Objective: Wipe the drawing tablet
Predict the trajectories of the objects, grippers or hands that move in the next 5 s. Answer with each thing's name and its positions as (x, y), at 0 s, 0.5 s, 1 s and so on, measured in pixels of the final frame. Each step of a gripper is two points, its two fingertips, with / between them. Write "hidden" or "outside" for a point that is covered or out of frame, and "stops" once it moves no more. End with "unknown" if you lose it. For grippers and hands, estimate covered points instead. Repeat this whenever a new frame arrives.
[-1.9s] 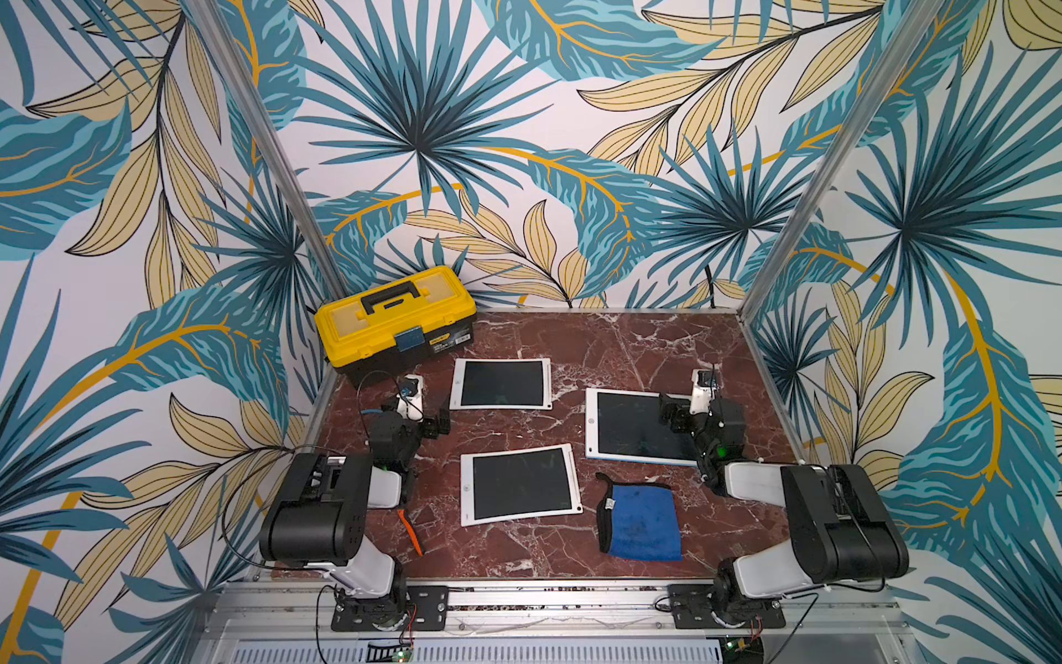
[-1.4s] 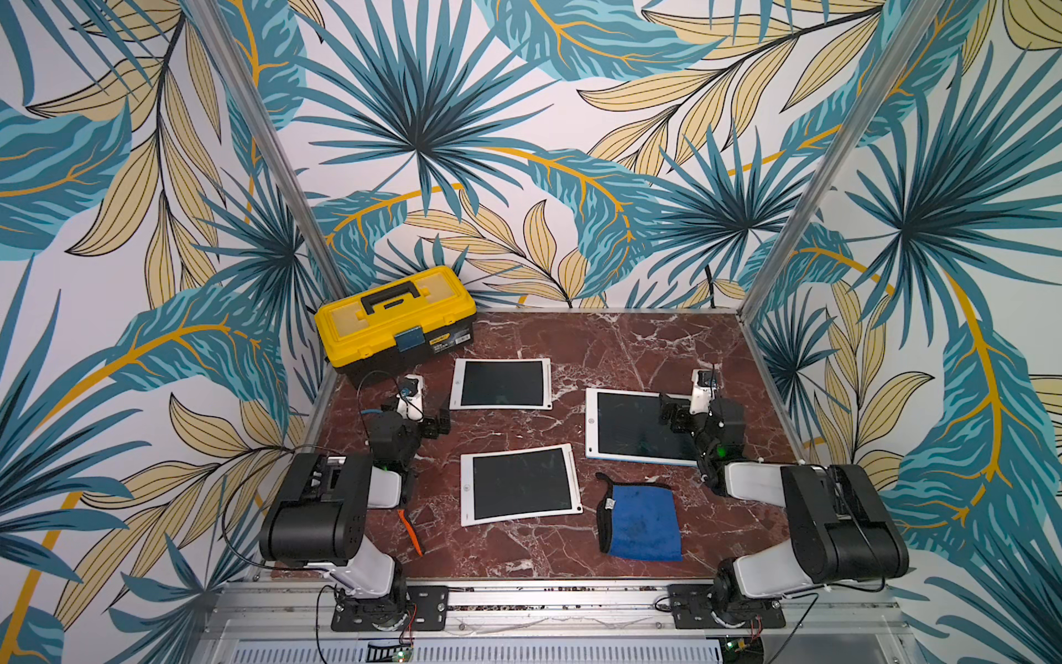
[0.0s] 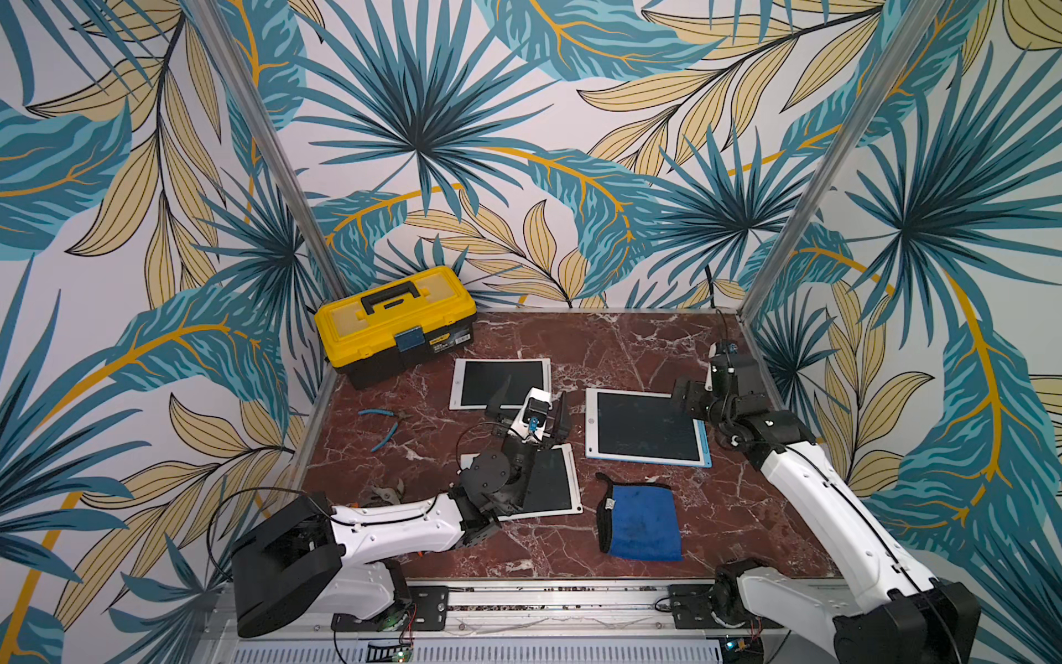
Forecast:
robot's left gripper: (511, 375)/(560, 390) (542, 418)/(583, 444) (546, 439)/(585, 463) (574, 465)/(609, 490) (582, 484)/(615, 506) (586, 502)/(620, 520) (593, 516)/(627, 530) (607, 524)/(624, 530) (605, 523)/(606, 524) stops
robot's right gripper: (676, 386)/(722, 393) (626, 422)/(671, 413) (623, 440)/(667, 438) (637, 510)/(679, 519) (640, 515)/(680, 530) (631, 512)/(666, 531) (632, 514)/(663, 535) (638, 522)/(668, 544) (638, 523)/(668, 544) (630, 520)/(657, 542) (632, 520)/(652, 539)

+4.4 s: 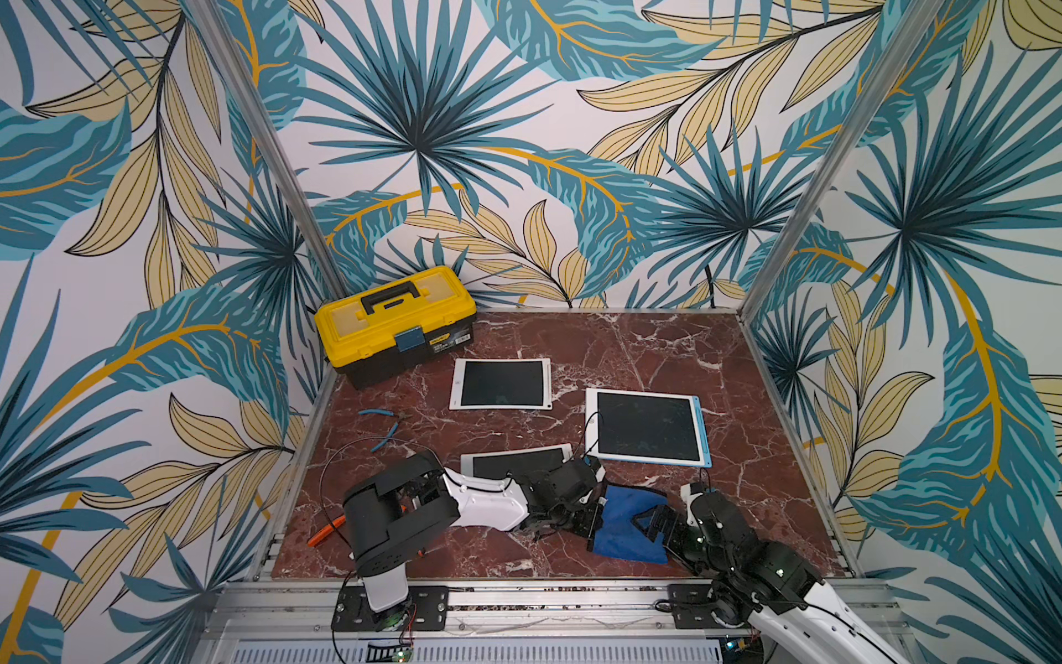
blue cloth: (632, 523) (631, 523) (631, 521) (628, 519) (632, 518) (638, 514) (631, 494) (625, 486) (624, 486) (620, 482) (609, 458)
robot's left gripper: (599, 521)/(600, 522) (599, 521)/(600, 522) (599, 521)/(600, 522) (599, 522)/(600, 522) (598, 522)/(602, 523) (554, 466)/(573, 468) (484, 469)/(501, 468) (451, 486)/(471, 480) (446, 491)/(463, 484) (457, 485)/(465, 482) (460, 483)/(466, 481)
robot's right gripper: (634, 521)/(662, 543) (629, 520)/(652, 541) (638, 519)/(649, 531) (627, 519)/(642, 532) (636, 522)/(637, 523) (656, 529)/(657, 530) (639, 485)/(640, 486) (634, 481)/(636, 481) (631, 481)/(633, 482) (631, 482)/(632, 482) (622, 453)/(624, 453)

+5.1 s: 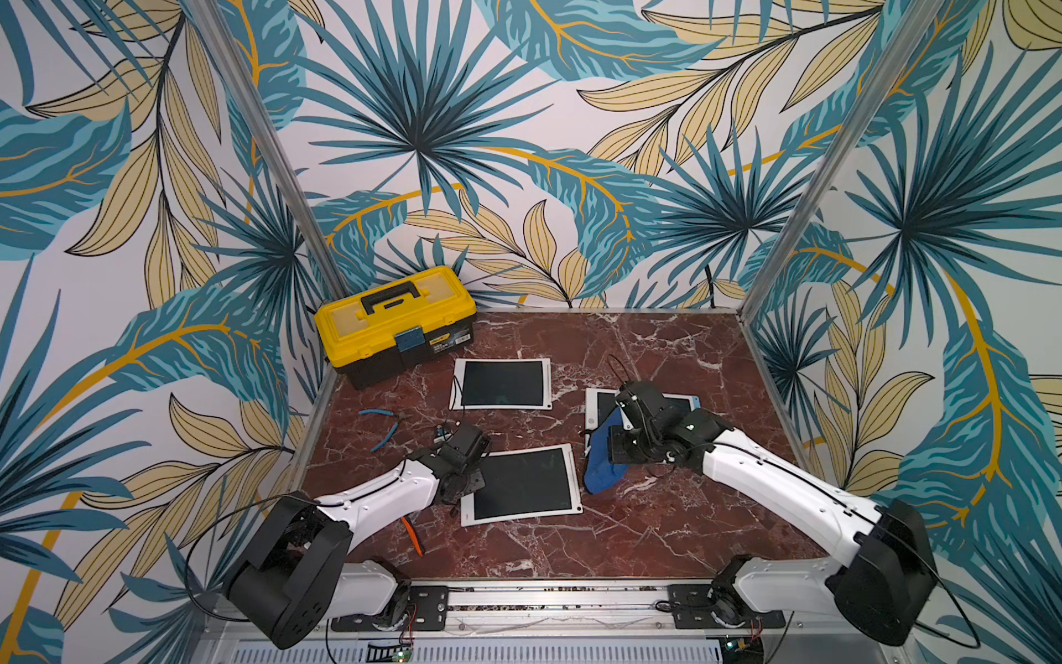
blue cloth: (607, 453) (560, 474) (552, 478) (554, 479) (544, 493) (533, 490) (559, 487) (542, 493) (520, 491) (557, 480) (543, 494)
robot's right gripper: (612, 447)/(613, 447) (552, 480)/(554, 480) (504, 487)/(505, 486) (548, 482)/(549, 481) (534, 497)/(535, 497) (515, 495)/(516, 495) (558, 490)/(560, 490) (529, 500)/(530, 500) (502, 498)/(503, 498) (556, 482)/(557, 482) (535, 503)/(536, 503)

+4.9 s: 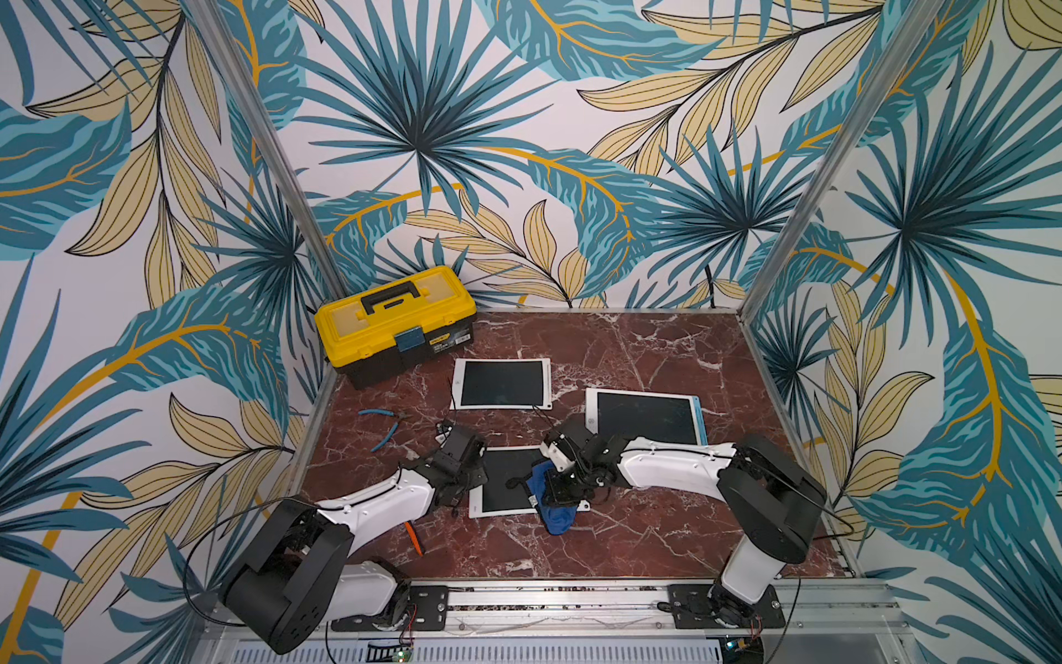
blue cloth: (553, 496) (506, 486) (498, 478) (501, 458) (538, 459) (574, 470) (578, 490) (545, 504) (498, 508) (491, 510) (523, 498)
robot's right gripper: (545, 502)/(546, 502) (495, 489)/(496, 489) (481, 475)/(482, 475) (490, 454)/(491, 454) (532, 460)/(533, 460) (569, 469)/(570, 469) (574, 495)/(575, 495) (537, 508)/(538, 507) (482, 506)/(483, 506) (469, 508)/(470, 508) (500, 504)/(501, 504)

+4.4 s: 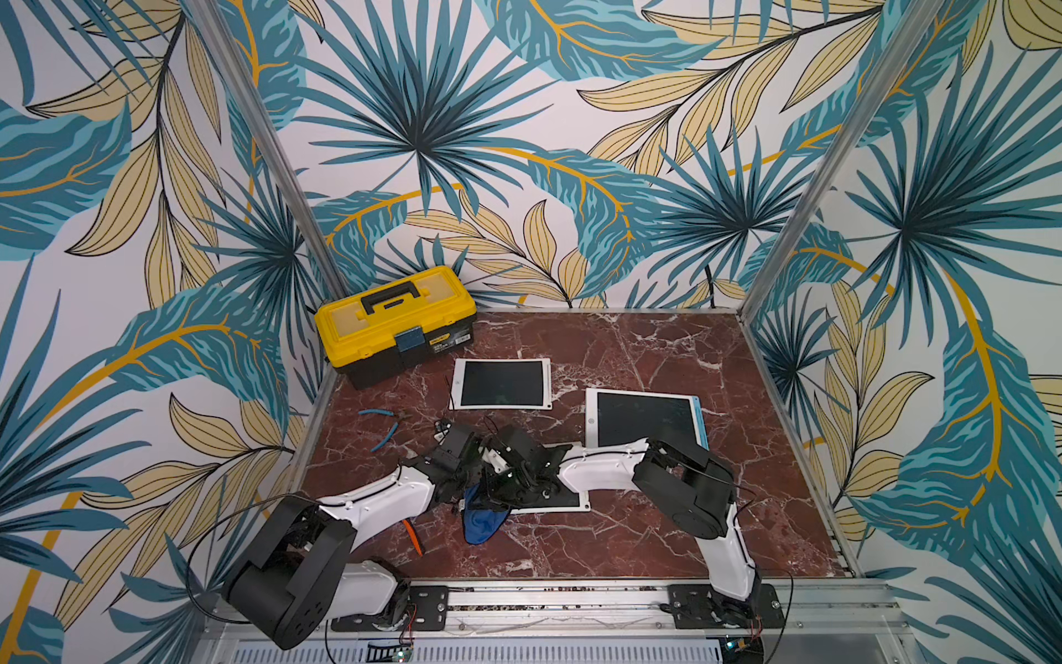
blue cloth: (484, 513) (516, 500) (548, 487) (555, 470) (520, 465) (495, 478) (510, 460) (556, 468) (598, 479) (628, 488) (643, 502)
robot's right gripper: (469, 508)/(470, 508) (486, 508)/(487, 508) (545, 492)/(546, 493) (548, 461)/(549, 462) (503, 467)/(504, 467) (478, 473)/(480, 473) (491, 457)/(492, 458) (547, 462)/(548, 462) (586, 474)/(588, 474) (636, 482)/(637, 482) (658, 504)/(661, 505)

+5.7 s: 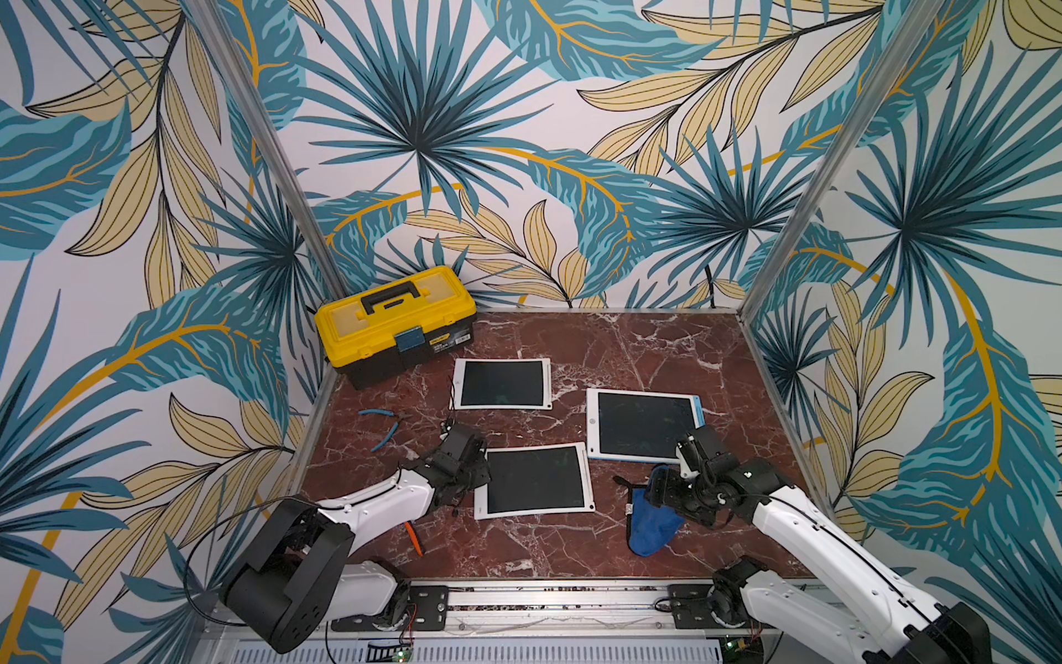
robot's right gripper: (646, 495)/(677, 507) (653, 462)/(683, 471) (587, 468)/(610, 471) (577, 474)/(598, 478) (570, 472)/(589, 477) (561, 470)/(576, 476) (559, 476)/(573, 482) (559, 463)/(572, 467) (561, 457)/(572, 460) (567, 461)/(572, 462) (569, 461)/(573, 462)

